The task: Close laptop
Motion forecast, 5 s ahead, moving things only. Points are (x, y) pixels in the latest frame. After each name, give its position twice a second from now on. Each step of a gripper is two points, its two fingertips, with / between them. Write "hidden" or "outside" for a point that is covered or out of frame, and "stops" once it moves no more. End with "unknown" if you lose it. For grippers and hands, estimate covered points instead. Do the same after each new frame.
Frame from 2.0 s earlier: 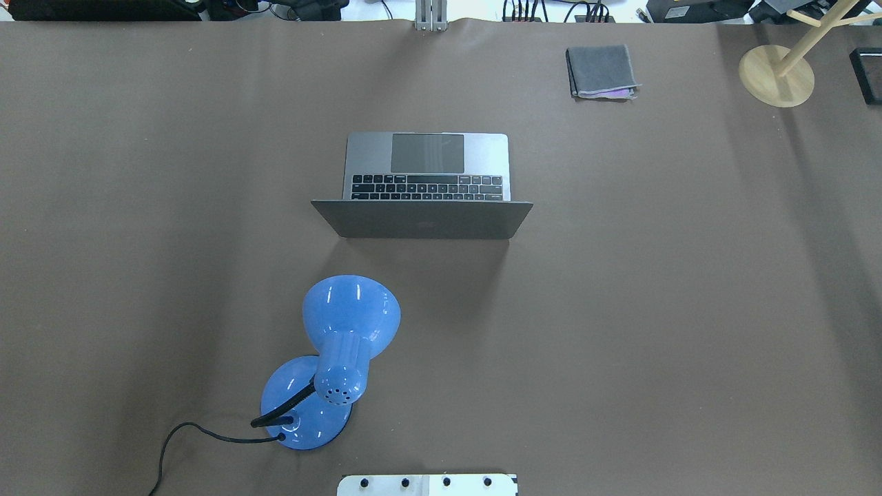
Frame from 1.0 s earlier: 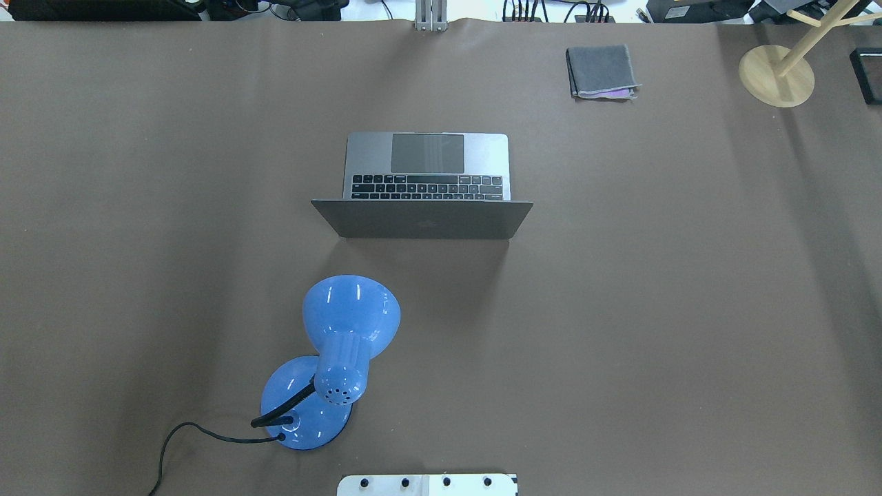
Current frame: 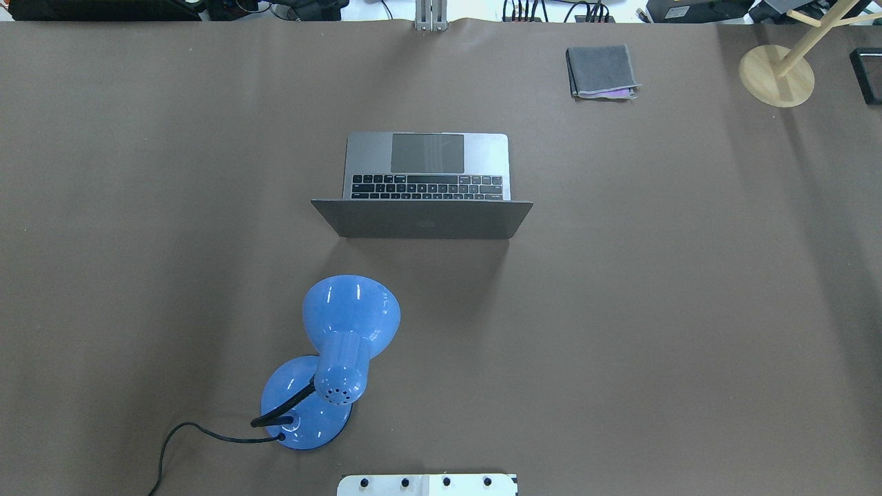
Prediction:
robot's left gripper: outside outside (10, 233)/(53, 223) (192, 251)/(197, 249) (277, 235)/(277, 235) (304, 237)/(304, 237) (325, 240)/(325, 240) (334, 217)/(334, 217) (337, 197)/(337, 197) (343, 184)/(343, 184) (358, 171)/(358, 171)
robot's right gripper: outside outside (790, 202)/(832, 205) (706, 256)/(712, 256) (596, 273)/(596, 273) (544, 269)/(544, 269) (524, 253)/(524, 253) (518, 238)/(518, 238) (513, 221)/(513, 221) (503, 196)/(503, 196) (494, 161)/(494, 161)

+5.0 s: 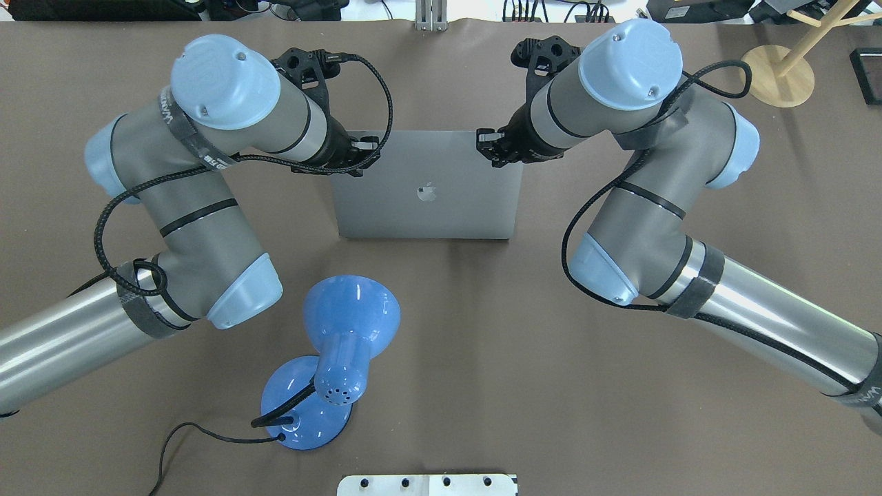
robot's left gripper: (358, 170)/(358, 170) (359, 158)/(359, 158) (362, 153)/(362, 153) (364, 151)/(364, 151) (348, 146)/(348, 146) (173, 146)/(173, 146) outside outside outside outside outside
robot's right gripper: (494, 160)/(494, 160) (486, 138)/(486, 138) (483, 139)/(483, 139) (481, 147)/(481, 147) (494, 127)/(494, 127) (656, 102)/(656, 102) (850, 157)/(850, 157) outside outside outside outside

